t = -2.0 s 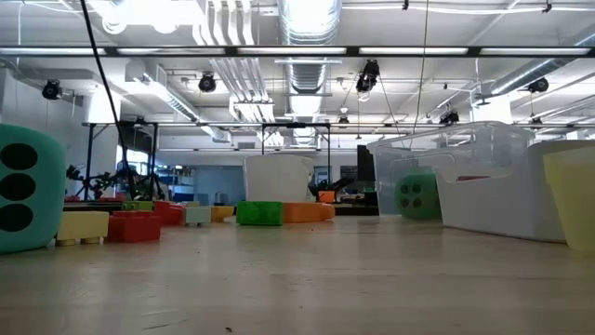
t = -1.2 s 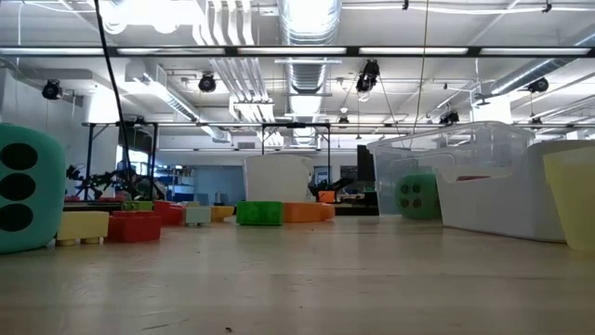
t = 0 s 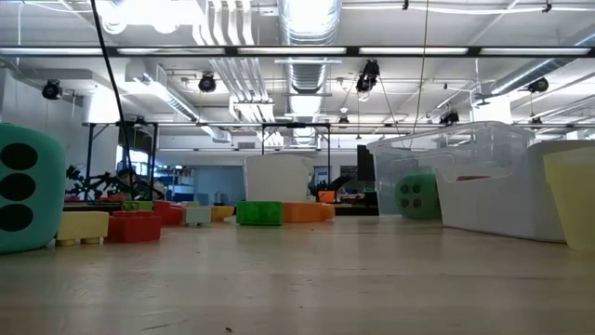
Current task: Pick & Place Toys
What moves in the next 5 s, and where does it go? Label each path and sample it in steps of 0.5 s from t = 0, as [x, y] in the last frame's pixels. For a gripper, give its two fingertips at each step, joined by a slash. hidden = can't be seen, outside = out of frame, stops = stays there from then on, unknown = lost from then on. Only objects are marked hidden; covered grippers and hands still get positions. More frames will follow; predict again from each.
robot's left gripper: outside [273, 35]/outside [217, 93]/[231, 35] [216, 94]/[230, 37] [202, 103]/[218, 53] [202, 103]/[218, 53] [202, 103]/[218, 54] [190, 109]/[203, 66] [160, 155]/[173, 139] [142, 188]/[161, 192] [131, 213]/[144, 223]

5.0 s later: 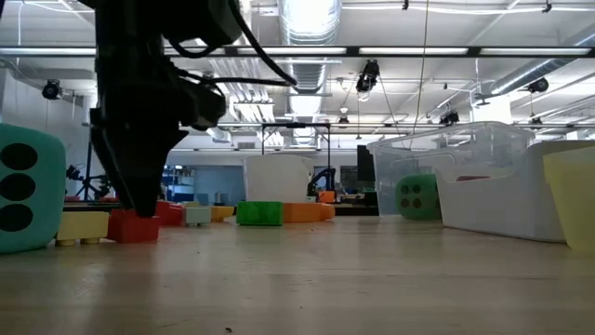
red toy brick: [132, 226] [127, 222] [123, 222] [117, 222] [130, 206] [184, 158] hidden hidden hidden hidden hidden
pale yellow toy brick: [82, 227] [82, 227] [80, 228] [74, 228] [66, 229] stops
robot's left gripper: [131, 213]/[144, 223] [130, 224]/[138, 235] [133, 226]/[131, 234] [114, 230]/[118, 234] [114, 231]/[118, 233] [165, 195]/[170, 186] outside outside outside outside outside

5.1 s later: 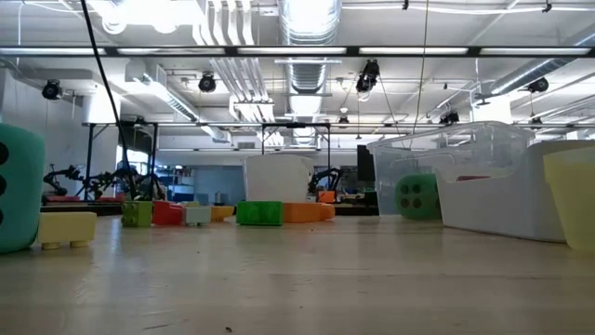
robot's left gripper: outside [298, 27]/outside [266, 67]/outside [262, 72]/outside [256, 78]/[269, 7] [256, 78]/[269, 7] [255, 79]/[268, 9] [255, 80]/[268, 10] [216, 136]/[241, 112] [145, 146]/[136, 118] [111, 166]/[102, 149]

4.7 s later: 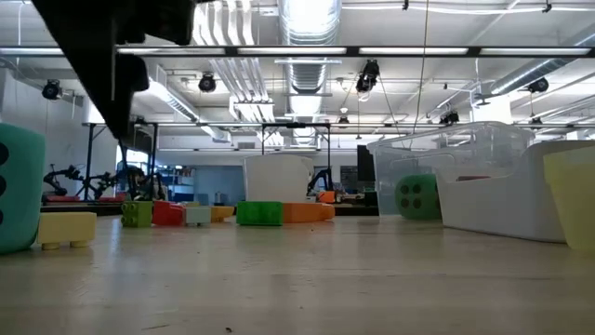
pale yellow toy brick: [66, 229] [66, 229] [66, 229] [68, 226] [105, 187] [244, 47] hidden hidden hidden hidden hidden
robot's left gripper: [124, 139]/[105, 108] [112, 187]/[100, 181] [79, 231]/[53, 251] [77, 238]/[50, 256] [85, 226]/[76, 228] [303, 17]/outside outside outside outside outside outside
robot's right gripper: outside outside outside outside outside/[571, 41] outside outside outside outside outside outside

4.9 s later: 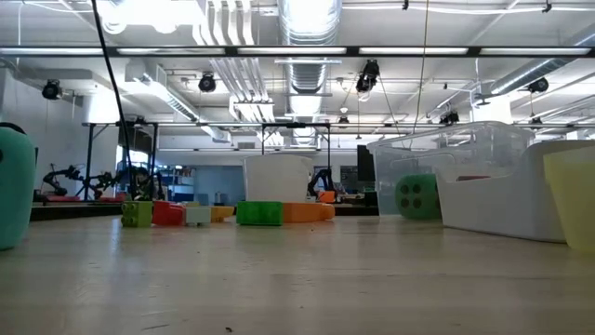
robot's left gripper: outside outside [249, 25]/outside [229, 47]/outside [223, 59]/outside [219, 68]/[230, 12] [217, 74]/[229, 25] [214, 93]/[234, 63] [210, 95]/[228, 66] [206, 100]/[225, 76] [168, 136]/[197, 135]

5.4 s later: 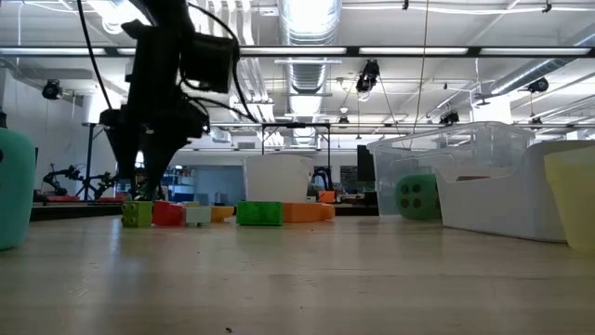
lime green toy brick: [137, 214] [137, 214] [137, 214] [136, 214] [133, 215] [132, 215] [162, 169] [211, 93] [261, 16] hidden hidden
robot's left gripper: [127, 176]/[152, 185] [125, 202]/[150, 209] [129, 213]/[154, 218] [136, 218]/[151, 220] [138, 219]/[148, 220] [131, 220]/[151, 220] [133, 220]/[144, 220] [136, 216]/[145, 214] [276, 69]/[280, 41] outside outside

